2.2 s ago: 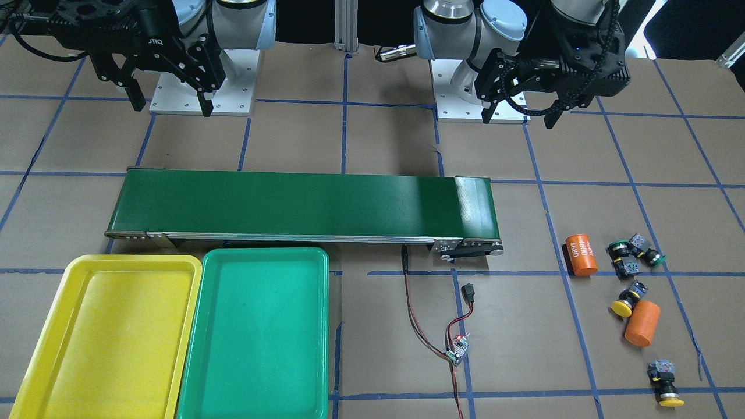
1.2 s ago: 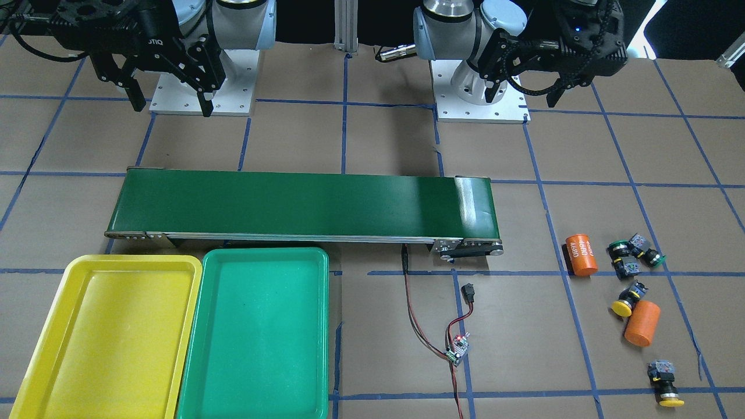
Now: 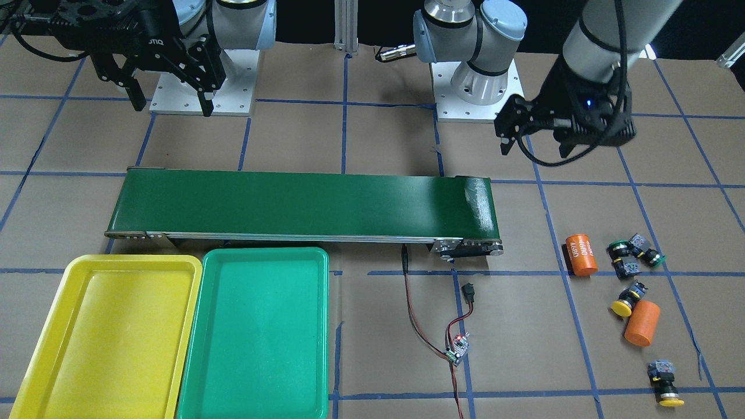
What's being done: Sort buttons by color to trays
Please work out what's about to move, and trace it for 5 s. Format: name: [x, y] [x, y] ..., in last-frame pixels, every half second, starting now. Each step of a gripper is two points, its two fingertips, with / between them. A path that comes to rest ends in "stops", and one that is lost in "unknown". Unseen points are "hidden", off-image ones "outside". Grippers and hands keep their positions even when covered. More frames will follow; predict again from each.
orange cylinder with white lettering: [581, 255] [581, 255] [581, 255] [578, 253] [568, 247] [530, 232] [476, 214] [440, 203] [435, 203] [429, 203] [422, 203]
robot's left gripper: [560, 155]/[506, 152] [597, 223]/[552, 220] [604, 249]/[563, 247] [597, 258]/[560, 254] [583, 260]/[563, 257] [541, 238]/[519, 227] [470, 214]/[456, 196] [450, 210]/[439, 191] [485, 217]/[456, 186] [605, 252]/[563, 226] [667, 316]/[622, 297]

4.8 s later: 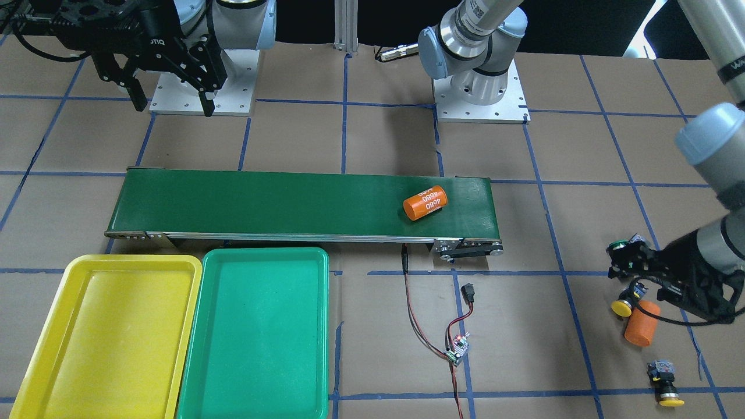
orange cylinder with white lettering: [425, 203] [416, 203] [408, 203] [399, 203] [392, 203] [383, 203] [374, 202] [366, 202] [358, 201] [350, 201] [342, 201]
plain orange cylinder: [641, 324] [641, 324] [641, 324] [640, 325] [620, 298] [555, 255] [476, 211] [461, 206] [446, 201] [436, 200] [428, 200]
robot's left gripper: [653, 295]/[609, 274] [670, 335]/[626, 318] [656, 328]/[617, 316] [647, 330]/[622, 322] [642, 313]/[619, 303] [553, 255]/[537, 236] [478, 215]/[468, 194] [457, 219]/[449, 198] [486, 225]/[466, 189] [595, 244]/[560, 212] [660, 255]/[621, 234]

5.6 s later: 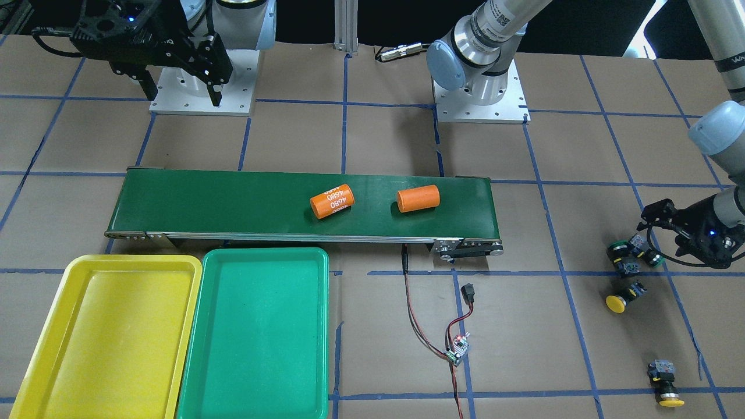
orange cylinder with white lettering: [332, 201] [324, 201] [316, 201] [308, 201] [300, 200] [292, 200] [285, 200] [277, 200] [269, 200] [260, 200] [252, 199]
plain orange cylinder: [418, 199] [411, 200] [403, 201] [396, 201] [388, 200] [381, 200] [373, 200] [365, 200] [357, 200] [349, 200] [341, 200]
green push button: [646, 250] [646, 250] [646, 249] [645, 238] [643, 226] [600, 216] [542, 212] [498, 212] [455, 212] [446, 211] [437, 211]
robot's left gripper: [673, 253]/[637, 230] [678, 259]/[645, 231] [665, 262]/[635, 234] [654, 261]/[624, 234] [659, 248]/[630, 227] [621, 218]/[587, 205] [521, 207]/[487, 201] [482, 207]/[449, 201] [473, 206]/[438, 199] [515, 218]/[474, 212] [616, 243]/[576, 239]

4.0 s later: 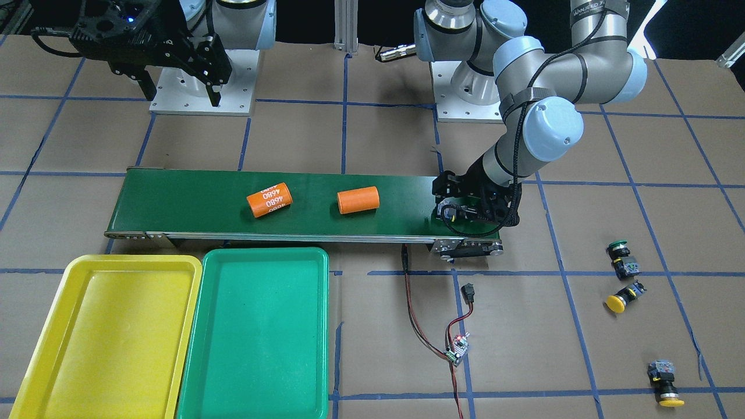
orange cylinder with white lettering: [269, 200] [260, 200] [252, 199] [244, 199] [235, 199] [227, 199] [218, 199] [210, 199] [201, 199] [193, 199] [184, 199]
plain orange cylinder: [357, 200] [349, 200] [341, 200] [333, 200] [325, 200] [316, 199] [308, 199] [300, 199] [292, 199] [283, 199] [275, 198]
green push button: [455, 212] [446, 211] [437, 211] [429, 211] [421, 211] [413, 211] [404, 210] [396, 210] [388, 210] [381, 210] [373, 210]
green push button: [623, 258] [623, 258] [623, 258] [623, 257] [624, 253] [625, 250] [561, 235] [477, 218] [457, 217] [449, 217] [440, 217]
robot's left gripper: [473, 206]/[438, 199] [512, 218]/[472, 211] [614, 242]/[574, 238] [648, 246]/[611, 243] [644, 258]/[609, 255] [633, 254]/[616, 252] [584, 226]/[567, 224] [482, 207]/[464, 206] [468, 214]/[444, 212] [524, 227]/[480, 223] [635, 289]/[592, 294]
robot's right gripper: [215, 103]/[156, 98] [215, 103]/[156, 98] [215, 103]/[156, 98] [215, 103]/[156, 97] [214, 103]/[156, 97] [214, 103]/[156, 97] [216, 98]/[157, 93] [231, 124]/[176, 120] [249, 162]/[202, 161] [253, 168]/[209, 170] [252, 163]/[208, 173]

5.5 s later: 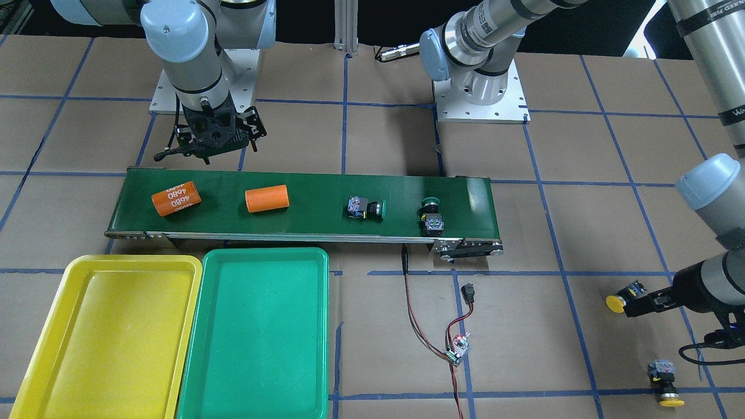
orange cylinder with white lettering: [176, 199] [168, 200] [160, 201] [151, 201] [142, 201] [133, 201] [125, 201] [115, 204] [103, 208] [82, 222] [57, 239]
plain orange cylinder: [267, 198] [258, 198] [250, 198] [241, 198] [233, 198] [224, 198] [216, 197] [208, 197] [200, 198] [191, 197] [182, 197]
green push button: [365, 210] [357, 209] [349, 208] [340, 208] [332, 208] [324, 208] [316, 207] [308, 207] [300, 207] [292, 207] [284, 207]
green push button: [432, 216] [423, 216] [415, 216] [407, 216] [399, 216] [390, 215] [381, 215] [373, 215] [366, 215] [359, 215] [351, 214]
yellow push button: [625, 297] [625, 297] [625, 296] [602, 276] [559, 241] [516, 216] [473, 212] [453, 211] [445, 211] [438, 211] [430, 211]
robot's left gripper: [663, 302]/[625, 312] [655, 301]/[620, 311] [647, 297]/[612, 307] [638, 284]/[609, 293] [602, 250]/[571, 253] [519, 212]/[488, 208] [478, 213]/[447, 206] [473, 211]/[436, 203] [518, 223]/[475, 216] [648, 279]/[601, 269] [706, 350]/[656, 341]
robot's right gripper: [254, 149]/[211, 161] [267, 141]/[225, 154] [269, 140]/[230, 162] [252, 143]/[224, 174] [224, 151]/[207, 186] [222, 152]/[207, 187] [227, 157]/[213, 194] [226, 162]/[213, 199] stops

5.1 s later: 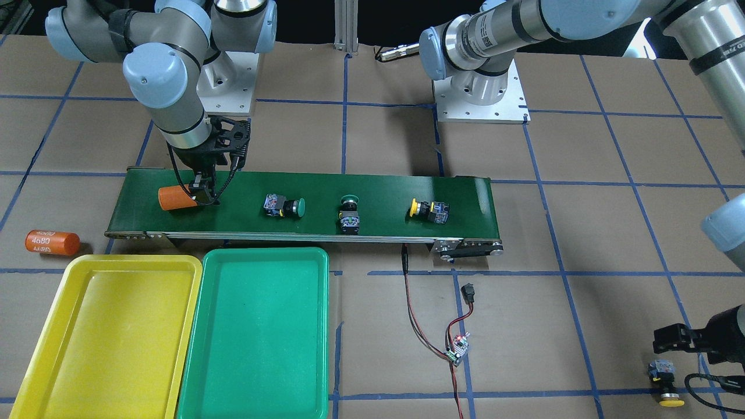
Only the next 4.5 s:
plain orange cylinder: [180, 197] [173, 196] [166, 196] [158, 195] [151, 195] [143, 194] [135, 194] [124, 198] [107, 207] [91, 216]
green push button: [283, 207] [276, 207] [268, 206] [261, 206] [253, 206] [245, 206] [238, 206] [232, 214] [226, 233] [221, 252]
green push button: [349, 214] [342, 214] [335, 214] [327, 214] [319, 213] [310, 213] [303, 213] [295, 213] [287, 213] [280, 213]
yellow push button: [428, 211] [421, 211] [414, 211] [407, 211] [399, 211] [392, 211] [384, 210] [377, 210] [369, 210] [362, 210]
yellow push button: [665, 383] [665, 383] [662, 380] [628, 342] [594, 303] [559, 265] [498, 228] [458, 206] [450, 207] [443, 208]
robot's left gripper: [706, 358]/[656, 348] [694, 374]/[647, 365] [680, 373]/[637, 364] [672, 377]/[646, 372] [642, 329]/[622, 325] [559, 256]/[540, 253] [481, 206]/[463, 203] [476, 202]/[446, 198] [506, 190]/[459, 185] [541, 158]/[484, 151]
robot's right gripper: [225, 166]/[218, 202] [227, 171]/[220, 205] [225, 179]/[216, 213] [224, 185]/[215, 219] [226, 184]/[217, 217] [226, 184]/[218, 217] [226, 185]/[218, 217] [226, 189]/[220, 215] [224, 197]/[220, 212] [218, 228]/[213, 244]

